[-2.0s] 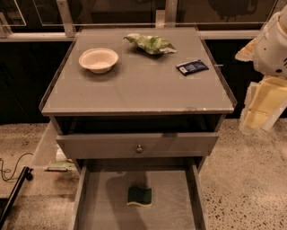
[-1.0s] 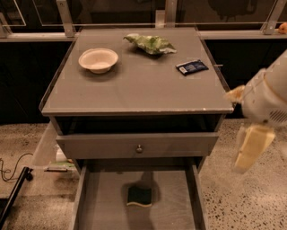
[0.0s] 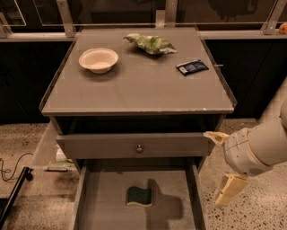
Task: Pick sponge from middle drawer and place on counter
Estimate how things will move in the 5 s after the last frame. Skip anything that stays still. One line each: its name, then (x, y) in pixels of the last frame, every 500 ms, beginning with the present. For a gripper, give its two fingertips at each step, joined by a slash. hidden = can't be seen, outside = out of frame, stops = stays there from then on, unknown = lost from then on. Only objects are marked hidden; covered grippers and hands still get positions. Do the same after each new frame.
robot gripper with yellow fingers: (204, 134)/(218, 205) (198, 138)/(209, 205) (191, 144)/(199, 207) (183, 151)/(188, 210) (176, 158)/(178, 213) (169, 165)/(171, 218) (159, 172)/(161, 223) (155, 174)/(155, 222) (152, 174)/(151, 219) (150, 179)/(150, 219) (148, 184)/(150, 220)

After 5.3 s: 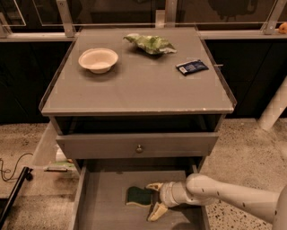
green and yellow sponge: (139, 196) (138, 200) (137, 202) stops
robot gripper with yellow fingers: (147, 187)/(149, 220) (146, 194)/(149, 219) (146, 197)/(148, 218) (146, 197)/(148, 218) (148, 192)/(148, 222) (151, 184)/(150, 228) (152, 181)/(150, 228) (152, 182)/(144, 228) (152, 182)/(139, 227) (147, 185)/(136, 222) (143, 190)/(135, 218)

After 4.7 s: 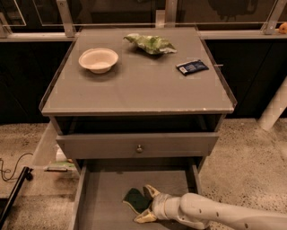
green and yellow sponge: (137, 202) (137, 202) (137, 200) (139, 198) (143, 194) (151, 182) (156, 178) (158, 178) (158, 172) (157, 164) (154, 150)
robot gripper with yellow fingers: (145, 186)/(135, 220) (142, 192)/(134, 217) (142, 192)/(135, 212) (144, 190)/(137, 211) (149, 185)/(143, 206) (156, 173)/(151, 195) (160, 168)/(157, 192) (161, 166)/(162, 194) (160, 159)/(163, 190) (159, 150)/(163, 182) (157, 134)/(161, 169)

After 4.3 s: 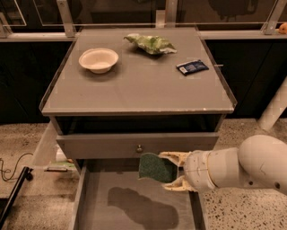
green and yellow sponge: (157, 169) (155, 155) (153, 141) (156, 118) (165, 79) (170, 53) (171, 49) (173, 38) (173, 41) (173, 49) (174, 55)
robot gripper with yellow fingers: (159, 155)/(163, 186) (157, 139)/(162, 173) (155, 124)/(160, 160) (158, 99)/(163, 137) (168, 61)/(171, 100) (173, 35)/(176, 74) (174, 30)/(177, 70) (179, 22)/(178, 57) (180, 28)/(177, 59) (180, 38)/(175, 66) (182, 45)/(174, 69)

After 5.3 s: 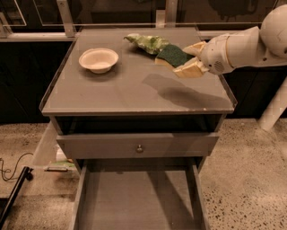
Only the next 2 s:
green and yellow sponge: (174, 58) (173, 65) (172, 71) (171, 76) (171, 76)
robot gripper with yellow fingers: (183, 50)/(174, 72) (182, 57)/(173, 78) (181, 64)/(172, 84) (180, 69)/(171, 88) (179, 69)/(171, 88)

